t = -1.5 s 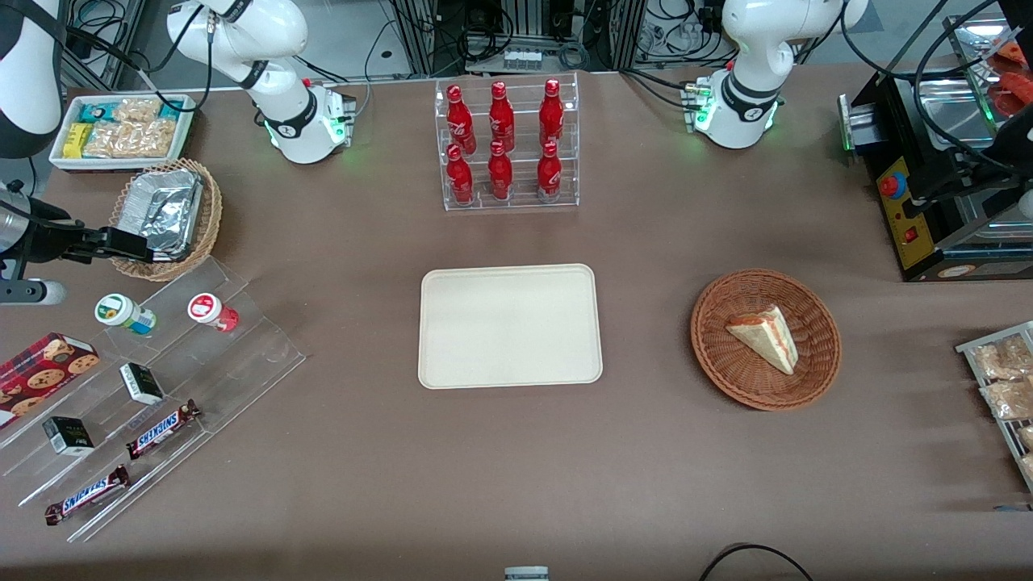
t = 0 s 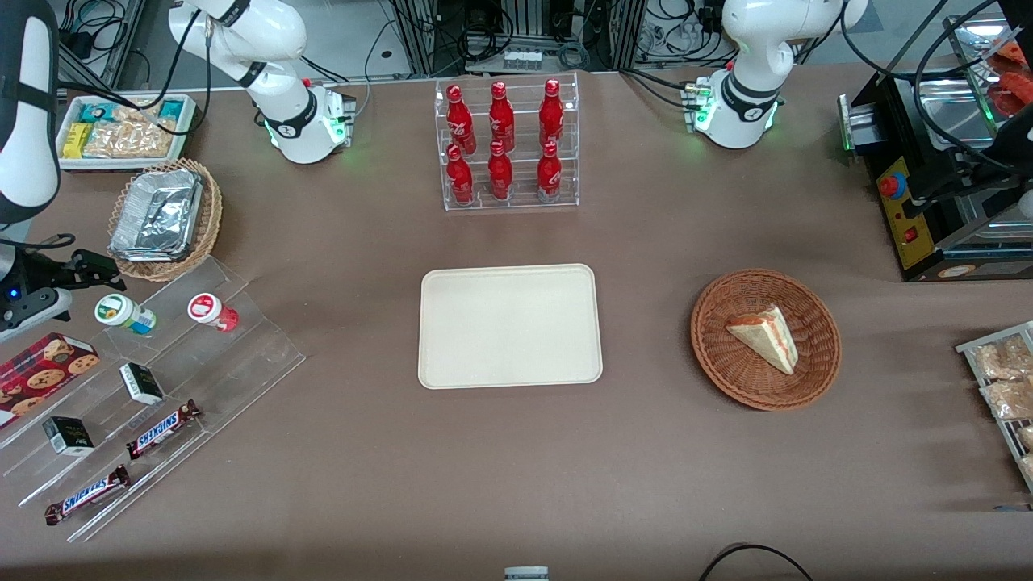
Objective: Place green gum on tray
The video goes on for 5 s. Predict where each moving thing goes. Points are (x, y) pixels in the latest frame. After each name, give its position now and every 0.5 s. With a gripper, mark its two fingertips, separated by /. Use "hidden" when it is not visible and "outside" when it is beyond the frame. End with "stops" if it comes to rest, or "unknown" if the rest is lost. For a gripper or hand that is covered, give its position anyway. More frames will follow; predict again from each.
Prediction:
green gum bottle: (124, 313) (124, 313) (124, 313) (124, 313) (123, 315) (116, 321) (157, 323) (256, 321) (356, 324) (428, 331) hidden
gripper: (70, 316)/(122, 288) (68, 333)/(115, 301) (80, 330)/(124, 299) (95, 326)/(135, 299) (103, 323)/(130, 305) (93, 329)/(122, 309) (137, 327)/(167, 310) (237, 321)/(267, 309) (343, 319)/(373, 314) (421, 325)/(450, 326) (472, 325)/(499, 330)

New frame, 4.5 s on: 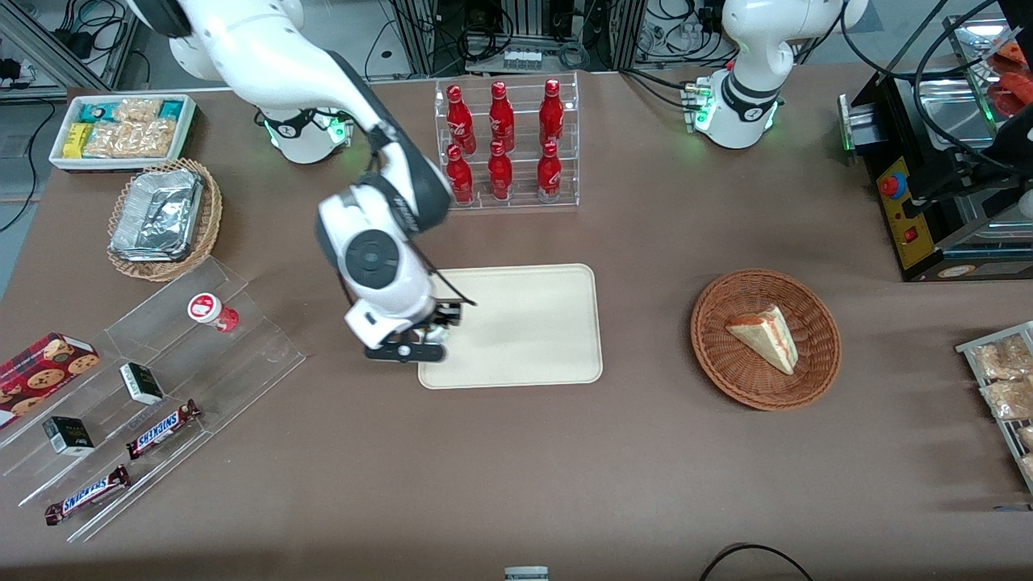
green gum bottle: (428, 331) hidden hidden hidden hidden hidden hidden (505, 323) stops
gripper: (420, 325)/(448, 326) (471, 326)/(498, 330) (491, 319)/(517, 323) (495, 316)/(521, 319) (485, 321)/(523, 324) (485, 322)/(528, 325) (473, 311)/(519, 310) (419, 292)/(469, 285) (340, 305)/(394, 295) (239, 322)/(292, 315) (162, 303)/(215, 302)

